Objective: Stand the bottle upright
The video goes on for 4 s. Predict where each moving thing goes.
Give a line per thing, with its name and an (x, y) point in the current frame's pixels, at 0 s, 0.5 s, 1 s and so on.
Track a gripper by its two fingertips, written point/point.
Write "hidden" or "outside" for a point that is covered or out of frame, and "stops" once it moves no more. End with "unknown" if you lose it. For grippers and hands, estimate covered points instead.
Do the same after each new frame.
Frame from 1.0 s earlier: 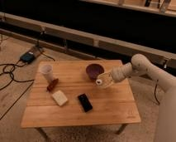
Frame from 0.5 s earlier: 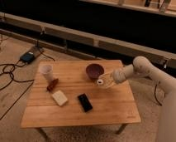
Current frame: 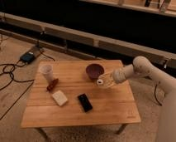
clear plastic bottle with white cap: (100, 83) (101, 83) (103, 83) (105, 84) stops
robot's right gripper: (101, 85)/(102, 86) (101, 84)/(101, 85) (103, 83)/(103, 84) (105, 83)/(105, 84) (107, 83)/(107, 84) (106, 81)/(107, 87) (105, 77)/(109, 92) (105, 76)/(109, 92) (106, 75)/(110, 91)

